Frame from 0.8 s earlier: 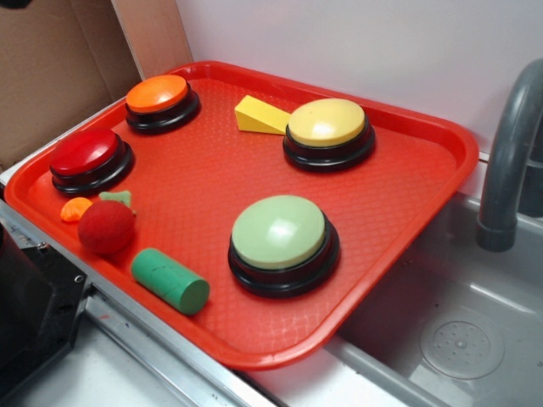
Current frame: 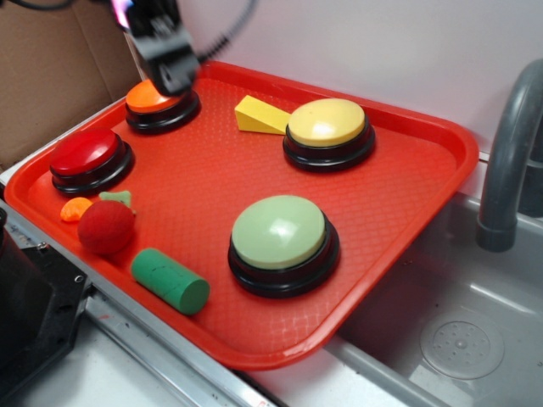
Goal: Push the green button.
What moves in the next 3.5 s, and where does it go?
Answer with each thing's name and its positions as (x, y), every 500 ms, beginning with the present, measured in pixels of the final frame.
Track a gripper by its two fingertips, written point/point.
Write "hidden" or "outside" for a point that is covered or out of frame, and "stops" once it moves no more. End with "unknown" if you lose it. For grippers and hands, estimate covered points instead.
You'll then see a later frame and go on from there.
robot's right gripper: (136, 40)/(167, 87) (270, 159)/(280, 223) (313, 205)/(325, 259) (288, 165)/(294, 222) (251, 120)/(253, 172) (206, 92)/(210, 141) (146, 80)/(162, 124) (105, 68)/(144, 103)

